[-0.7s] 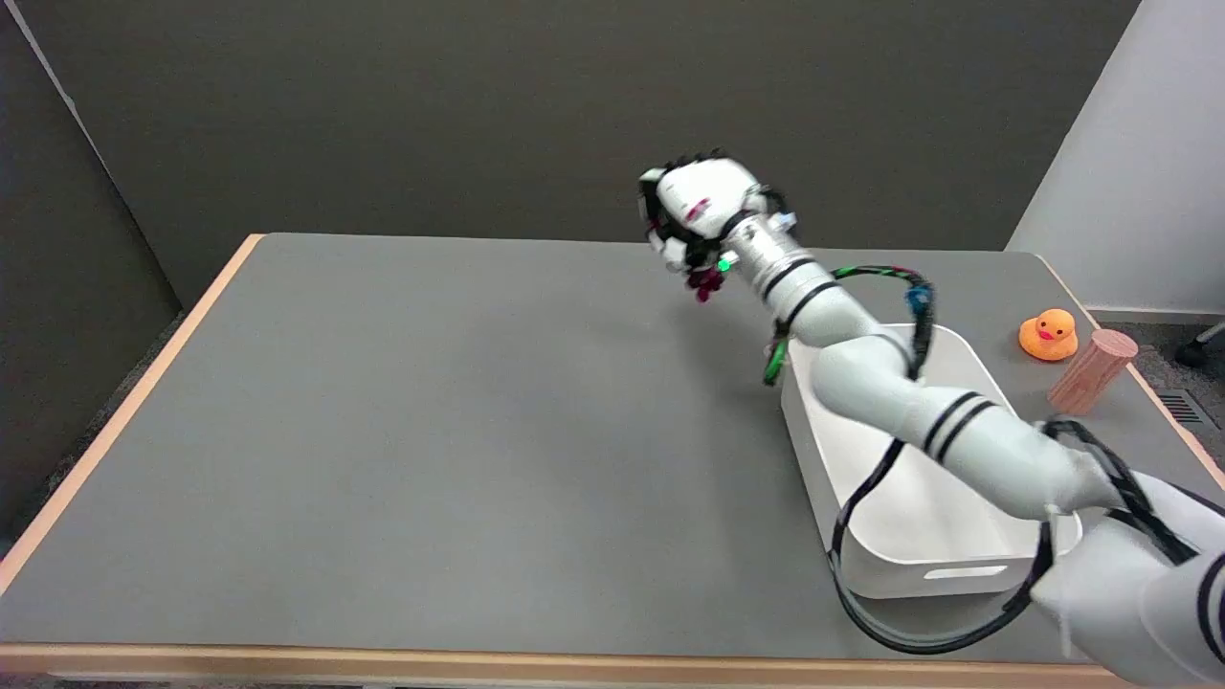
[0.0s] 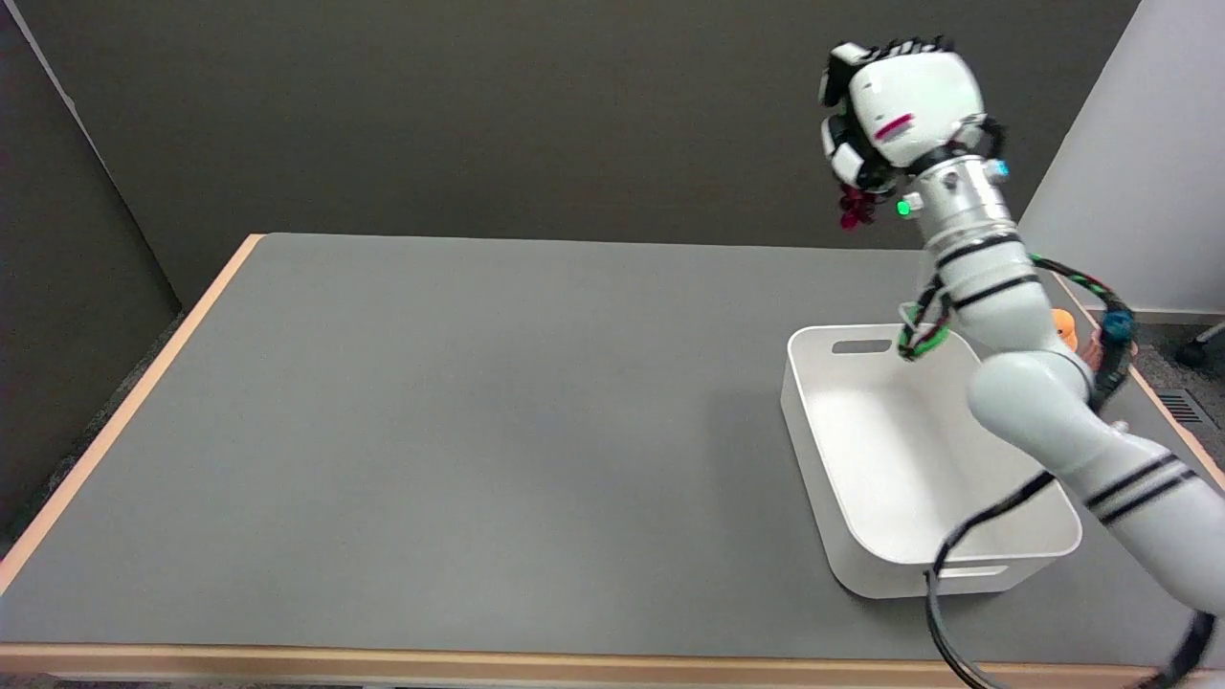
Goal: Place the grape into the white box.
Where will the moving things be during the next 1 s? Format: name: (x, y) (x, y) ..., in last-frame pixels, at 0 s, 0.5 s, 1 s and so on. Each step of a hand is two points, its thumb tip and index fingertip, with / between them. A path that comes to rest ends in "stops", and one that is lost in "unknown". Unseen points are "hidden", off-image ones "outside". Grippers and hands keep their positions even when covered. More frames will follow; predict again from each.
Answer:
bunch of purple grapes: (863, 178) (912, 262) (933, 431)
robot hand: (844, 113)/(838, 99) (921, 151)/(914, 134) (950, 241)/(946, 220)

